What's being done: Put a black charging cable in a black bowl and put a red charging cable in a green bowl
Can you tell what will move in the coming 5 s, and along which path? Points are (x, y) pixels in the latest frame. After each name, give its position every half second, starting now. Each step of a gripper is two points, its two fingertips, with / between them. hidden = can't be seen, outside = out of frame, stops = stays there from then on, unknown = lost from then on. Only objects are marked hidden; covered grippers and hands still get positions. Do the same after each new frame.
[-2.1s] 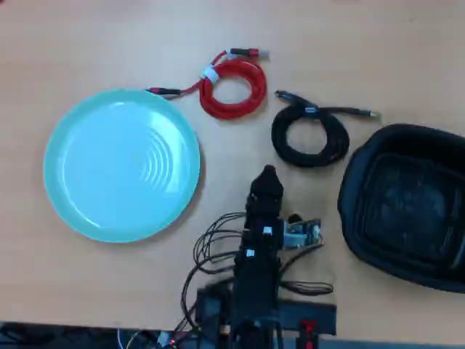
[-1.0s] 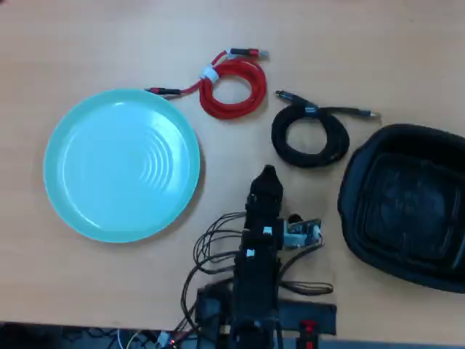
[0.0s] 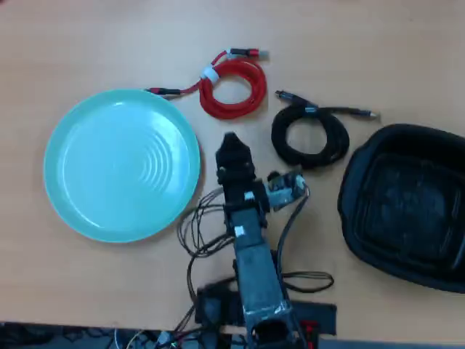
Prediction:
black robot gripper: (230, 133)/(231, 137) (215, 142)/(218, 148) (204, 118)/(211, 134) (198, 100)/(209, 129) (197, 86)/(209, 121) (205, 84)/(217, 122) (211, 84)/(222, 124) (216, 92)/(223, 126) (218, 99)/(224, 125) (220, 106)/(224, 124) (221, 111)/(223, 121)

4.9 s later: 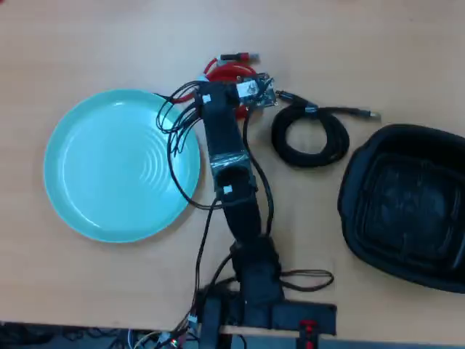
red coiled charging cable: (224, 89) (218, 87) (212, 85) (226, 94) (272, 118) (318, 143) (329, 131) (371, 146) (409, 178) (420, 207) (422, 213)
black robot gripper: (222, 111)/(224, 122) (220, 108)/(222, 118) (218, 105)/(220, 114) (232, 110)/(233, 119) (272, 129)/(270, 138) (312, 147)/(307, 156) (322, 136)/(316, 145) (364, 139)/(356, 149) (402, 178)/(393, 184) (411, 212)/(401, 216) (414, 218)/(401, 222)

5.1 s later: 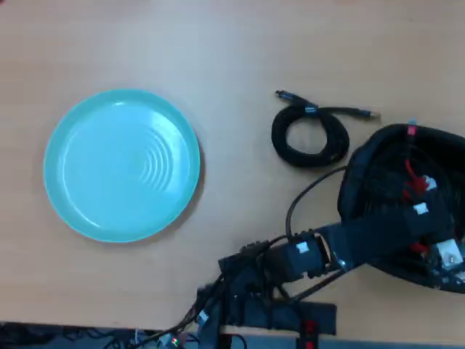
red coiled charging cable: (422, 213) (422, 215) (423, 217) (423, 217) (423, 217) (423, 217) (422, 212) (423, 207) (420, 177) (368, 121) (297, 89)
black robot gripper: (414, 217)/(401, 222) (434, 188)/(400, 209) (438, 162)/(398, 192) (437, 170)/(397, 196) (438, 194)/(398, 213) (421, 209)/(394, 219) (404, 213)/(393, 218) (405, 208)/(395, 213) (403, 176)/(393, 183) (350, 128)/(344, 137) (285, 103)/(283, 113)

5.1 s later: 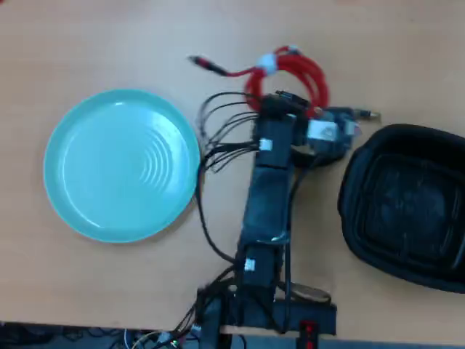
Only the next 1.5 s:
red coiled charging cable: (282, 84) (230, 101) stops
black robot gripper: (272, 99)/(271, 109) (233, 119)/(235, 130) (263, 114)/(260, 134) (292, 108)/(286, 138)

